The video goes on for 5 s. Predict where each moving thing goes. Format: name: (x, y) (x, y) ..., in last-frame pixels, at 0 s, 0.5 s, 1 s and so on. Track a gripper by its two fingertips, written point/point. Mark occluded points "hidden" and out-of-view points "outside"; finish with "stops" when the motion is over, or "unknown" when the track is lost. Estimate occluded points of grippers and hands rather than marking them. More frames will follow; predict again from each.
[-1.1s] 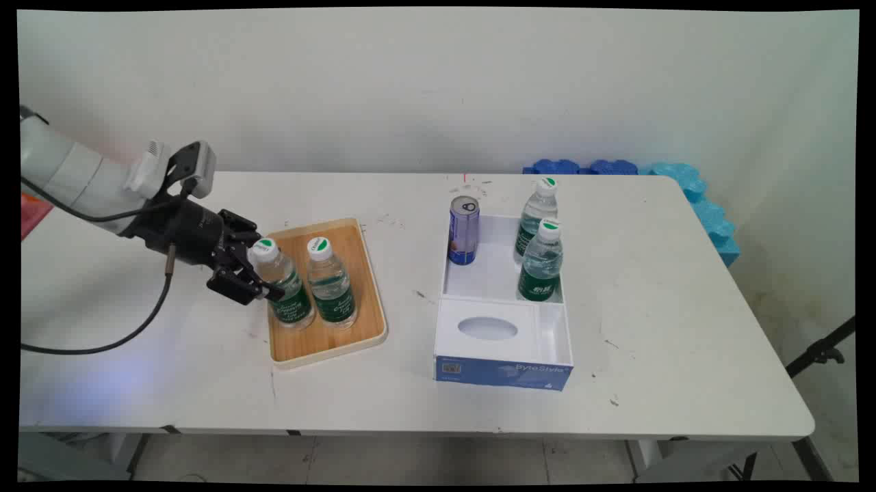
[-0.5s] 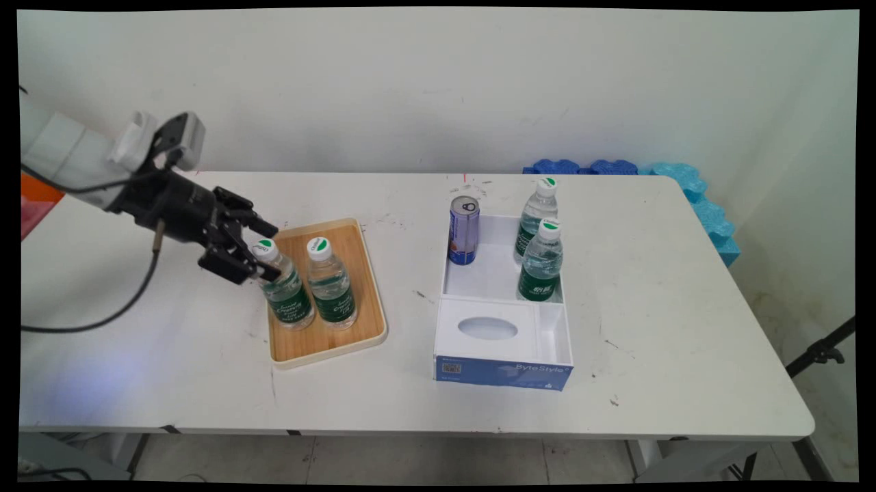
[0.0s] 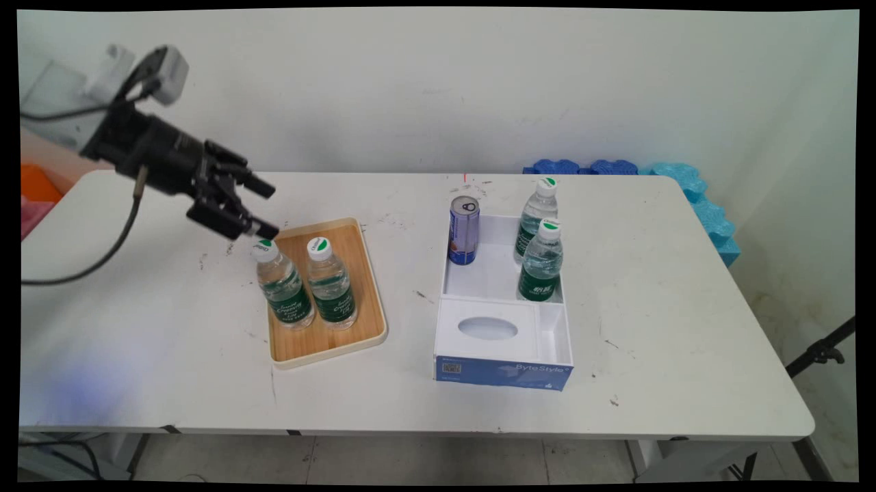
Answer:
water bottle with green label: (541, 264) (541, 264) (541, 264) (541, 264) (541, 264) (541, 264) (541, 264) (541, 264) (543, 266) (537, 261) (527, 236)
black robot gripper: (275, 234)/(272, 191) (333, 179)/(324, 139) (419, 165)/(400, 125) (484, 188)/(460, 146) (515, 221)/(494, 183) (536, 248)/(521, 215) (548, 265)/(537, 231) (554, 272)/(546, 242) (554, 269)/(550, 249) (548, 259)/(545, 240) (538, 232)/(534, 214)

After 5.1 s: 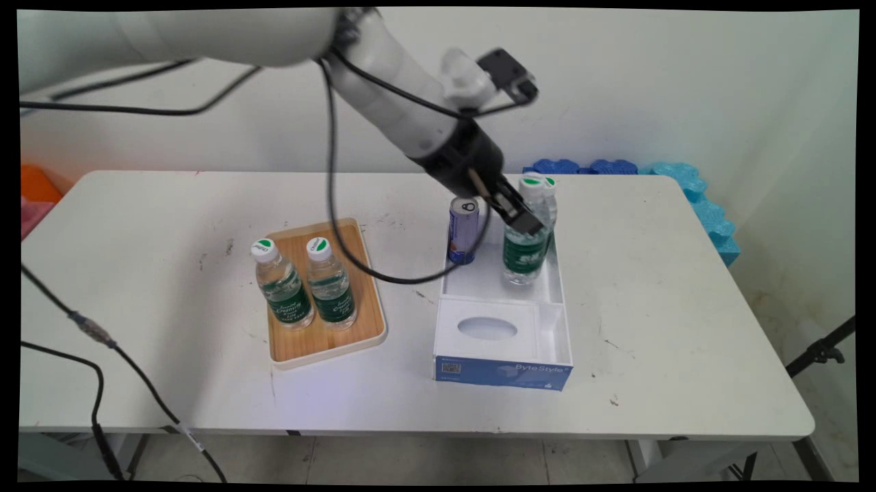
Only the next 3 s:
water bottle with green label: (526, 232) (474, 178) (388, 135) (326, 138) (304, 172) (306, 194) (318, 205)
black robot gripper: (537, 228)/(532, 210) (480, 173)/(475, 155) (390, 128)/(387, 109) (326, 132)/(326, 111) (304, 169)/(305, 147) (306, 190)/(308, 168) (319, 201)/(320, 179)

